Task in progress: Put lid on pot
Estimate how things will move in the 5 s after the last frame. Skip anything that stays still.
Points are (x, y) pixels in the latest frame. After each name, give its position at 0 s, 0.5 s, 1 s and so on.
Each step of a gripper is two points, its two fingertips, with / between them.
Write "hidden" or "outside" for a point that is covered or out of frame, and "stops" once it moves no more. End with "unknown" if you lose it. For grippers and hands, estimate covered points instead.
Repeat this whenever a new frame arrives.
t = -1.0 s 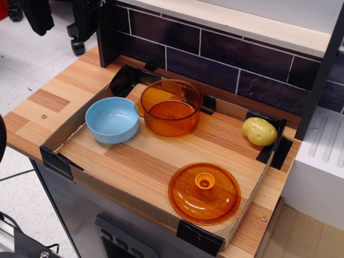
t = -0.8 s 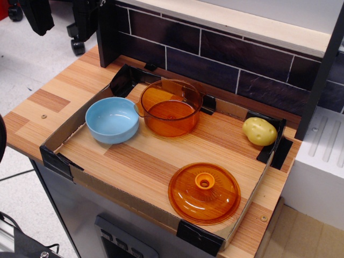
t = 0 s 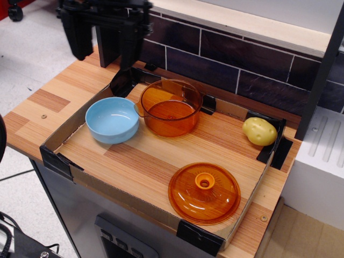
orange transparent lid: (204, 193) (204, 193) (204, 193) (204, 193) (204, 193) (204, 193) (204, 193) (202, 188) (200, 166) (180, 103) (163, 83)
black robot gripper: (82, 58)/(126, 68) (115, 83)/(161, 92) (144, 107)/(192, 116) (168, 134)/(215, 146) (173, 162)/(219, 177) (174, 175)/(217, 191) (177, 182)/(221, 198) (186, 185)/(210, 193) (183, 161)/(208, 167) (163, 101)/(188, 102) (148, 80)/(171, 80)

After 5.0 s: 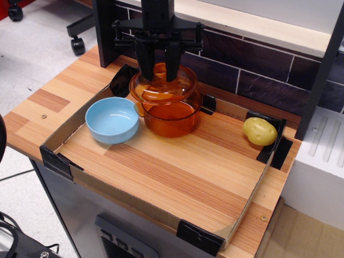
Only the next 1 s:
orange transparent lid: (163, 83) (156, 87) (164, 94)
black robot gripper: (148, 80)/(171, 80) (143, 83)/(165, 84) (153, 90)/(174, 92)

